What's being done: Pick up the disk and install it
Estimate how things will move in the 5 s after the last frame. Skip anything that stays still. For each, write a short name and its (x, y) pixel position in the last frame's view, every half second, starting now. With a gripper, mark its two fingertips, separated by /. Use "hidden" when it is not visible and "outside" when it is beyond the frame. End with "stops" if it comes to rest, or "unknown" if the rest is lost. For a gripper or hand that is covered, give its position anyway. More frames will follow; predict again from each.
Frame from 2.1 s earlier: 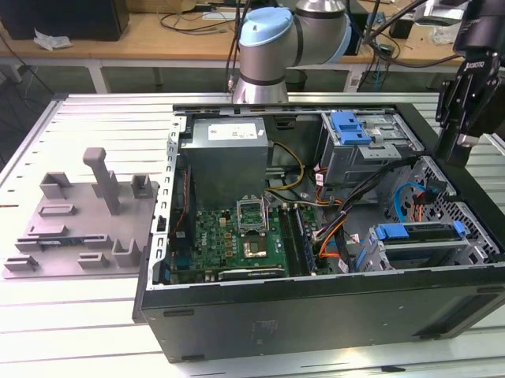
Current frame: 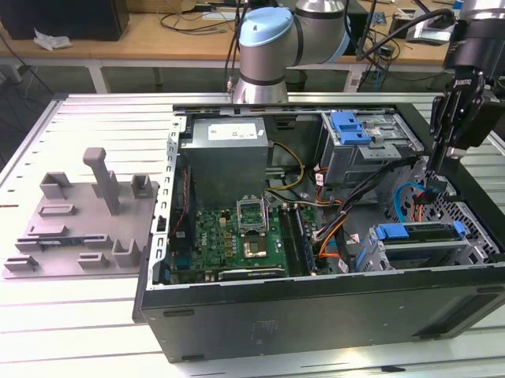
black SATA power connector with coloured wires: (436, 186) (436, 186) (436, 186) (436, 186) (435, 187) (434, 188) (433, 188) (432, 189) (432, 191) (434, 195) (437, 199)
gripper: (434, 172)/(442, 177) (435, 175)/(442, 180) (434, 178)/(441, 183) (432, 181)/(439, 186) (431, 182)/(438, 188) (432, 186)/(434, 187) (432, 186)/(434, 188) (428, 186)/(430, 188) (430, 187)/(431, 189) (432, 192)/(434, 194) (436, 198)/(438, 200)

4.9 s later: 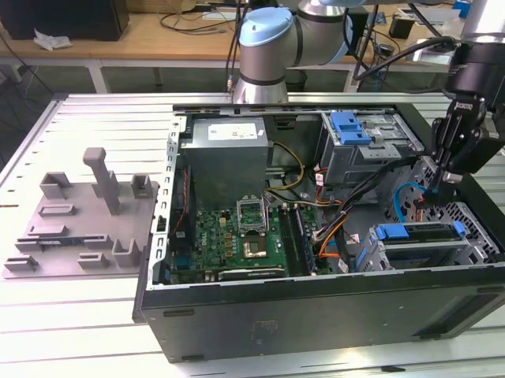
black SATA power connector with coloured wires: (436, 198) (441, 204) (442, 207) (440, 206) (439, 206) (438, 207) (437, 208) (437, 209) (438, 211) stops
gripper: (435, 196)/(437, 198) (440, 203)/(442, 205) (443, 204)/(445, 207) (438, 203)/(440, 206) (438, 202)/(439, 204) (434, 201)/(436, 204) (434, 203)/(435, 206) (434, 207)/(435, 210) (434, 209)/(436, 212) stops

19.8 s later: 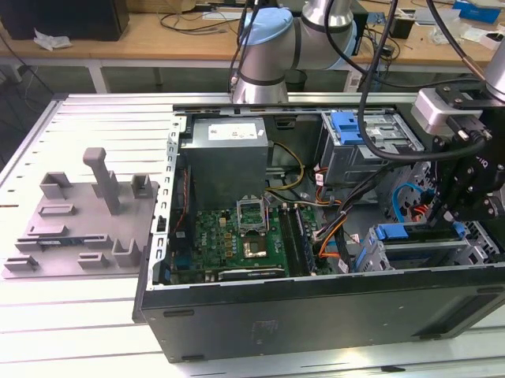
gripper: (433, 221)/(435, 225) (433, 221)/(435, 225) (432, 219)/(436, 227) (434, 216)/(439, 224) (438, 210)/(443, 219) (443, 203)/(449, 212) (451, 193)/(457, 202) (455, 187)/(462, 196) stops

